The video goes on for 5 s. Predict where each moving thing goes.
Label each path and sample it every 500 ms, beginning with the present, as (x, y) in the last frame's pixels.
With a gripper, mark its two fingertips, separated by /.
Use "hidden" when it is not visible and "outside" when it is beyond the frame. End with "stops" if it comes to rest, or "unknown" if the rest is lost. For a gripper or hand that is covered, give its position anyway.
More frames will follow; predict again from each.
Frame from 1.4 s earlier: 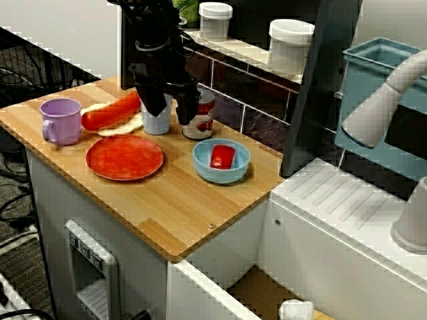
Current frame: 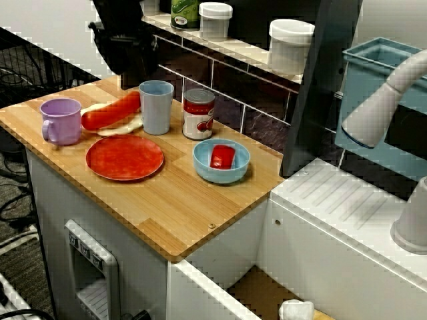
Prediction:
red toy sausage: (113, 111) (113, 111) (113, 111) (113, 111) (113, 111) (113, 111) (112, 107) (112, 98) (111, 90) (108, 92) (104, 93)
black robot gripper: (118, 73)/(143, 79) (106, 84)/(131, 89) (95, 94)/(119, 100) (95, 101)/(121, 108) (98, 106)/(124, 115) (99, 110)/(125, 122) (104, 113)/(123, 123) (105, 103)/(123, 113) (103, 95)/(122, 105) (100, 98)/(118, 108) (98, 100)/(113, 111)

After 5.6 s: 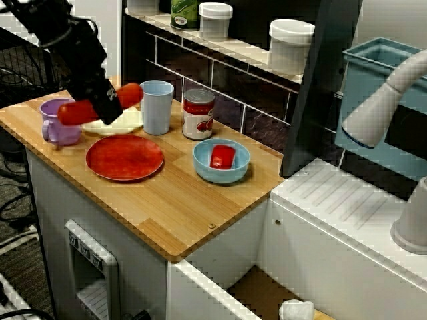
red toy sausage: (101, 105) (109, 125) (118, 134) (127, 148) stops
black robot gripper: (95, 111)/(110, 124) (103, 131)/(119, 143) (111, 140)/(129, 153) (108, 136)/(134, 145) (102, 124)/(130, 130) (92, 92)/(119, 96) (84, 83)/(104, 90) (74, 82)/(89, 93) (56, 83)/(69, 95) (41, 86)/(54, 99) (53, 92)/(69, 104)

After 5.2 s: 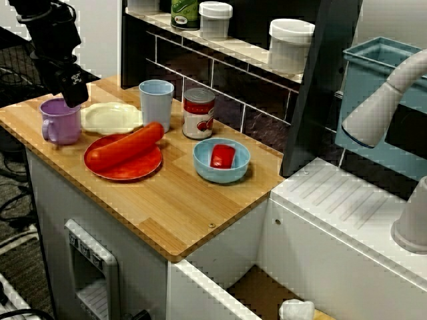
purple mug: (61, 122) (61, 122) (61, 122) (62, 122) (66, 119) (69, 113) (75, 96) (96, 103) (121, 123) (141, 141) (146, 157)
black robot gripper: (57, 94)/(75, 107) (58, 101)/(76, 115) (58, 108)/(77, 123) (63, 116)/(84, 134) (69, 117)/(83, 130) (73, 114)/(81, 121) (79, 97)/(87, 104) (99, 107)/(108, 114) (125, 127)/(133, 135) (145, 145)/(154, 154) (150, 163)/(158, 171)

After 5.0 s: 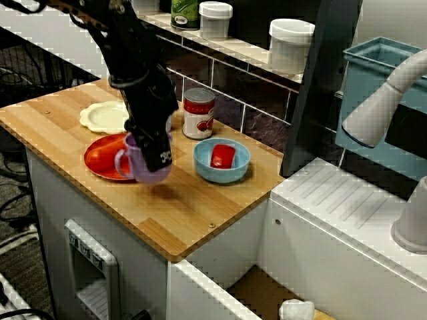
purple mug: (146, 157) (154, 170) (153, 174) (151, 174) (152, 172) (152, 172) (152, 172) (152, 172) (152, 172) (153, 173) (155, 175)
black robot gripper: (150, 163)/(158, 171) (157, 176)/(165, 184) (153, 178)/(165, 191) (148, 171)/(166, 188) (146, 151)/(166, 167) (132, 125)/(153, 139) (122, 114)/(141, 126) (117, 126)/(131, 135) (111, 138)/(121, 144) (109, 149)/(115, 153) (120, 155)/(126, 159)

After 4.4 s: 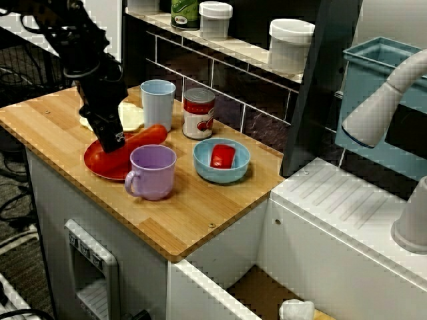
purple mug: (152, 172) (155, 175) (157, 178) (163, 184) (171, 194) stops
black robot gripper: (107, 148)/(113, 152) (118, 154)/(124, 158) (129, 160)/(136, 164) (138, 165)/(145, 168) (145, 168)/(153, 170) (128, 155)/(135, 157) (116, 148)/(122, 151) (115, 146)/(125, 152) (113, 142)/(130, 153) (112, 140)/(134, 155) (112, 144)/(131, 158)

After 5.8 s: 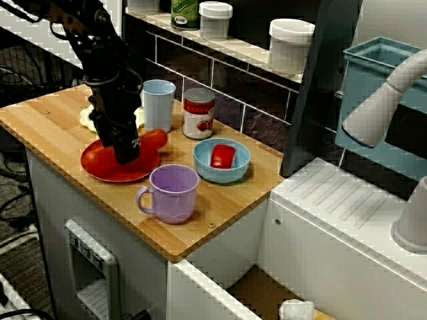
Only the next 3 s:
red toy sausage: (125, 151) (127, 118) (126, 93) (121, 81) (122, 84) (122, 91) (118, 87)
light blue cup: (158, 107) (158, 107) (158, 107) (158, 107) (161, 107) (167, 108) (167, 109)
black robot gripper: (111, 151)/(126, 164) (112, 119)/(128, 130) (111, 96)/(128, 105) (106, 85)/(124, 93) (107, 88)/(125, 97) (107, 95)/(124, 103) (103, 91)/(121, 99)

